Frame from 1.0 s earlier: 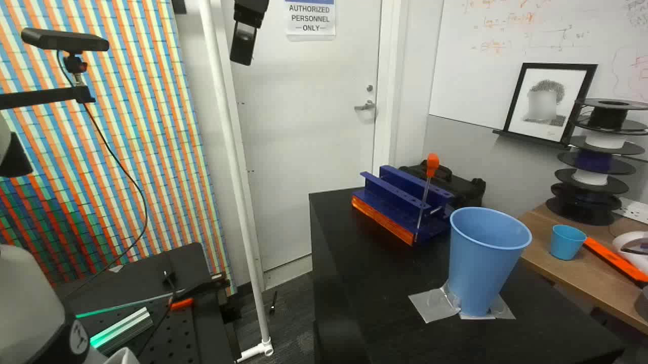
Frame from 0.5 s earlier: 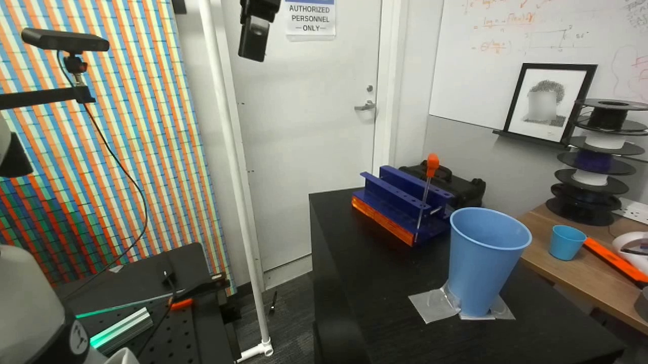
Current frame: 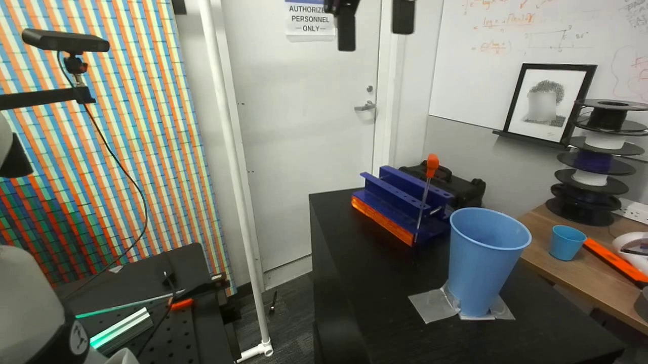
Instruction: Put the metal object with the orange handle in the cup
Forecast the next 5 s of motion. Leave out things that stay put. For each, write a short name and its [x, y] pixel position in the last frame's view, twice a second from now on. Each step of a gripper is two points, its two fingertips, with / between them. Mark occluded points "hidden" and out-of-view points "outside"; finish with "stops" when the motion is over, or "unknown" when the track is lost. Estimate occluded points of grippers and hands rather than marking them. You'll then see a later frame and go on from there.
orange-handled metal T-wrench: [428, 182] [428, 182] [428, 182] [428, 182] [428, 182] [433, 181] [442, 167] [453, 121] [470, 82] [483, 112] [474, 170]
gripper: [401, 34]/[348, 52] [485, 103]/[417, 102] [482, 145]/[423, 135] [468, 165]/[417, 152] [443, 172]/[409, 164] [447, 172]/[435, 170] [454, 160]/[442, 158] [458, 106]/[444, 106] [496, 40]/[479, 44] [514, 74]/[494, 76] [484, 142]/[467, 140]

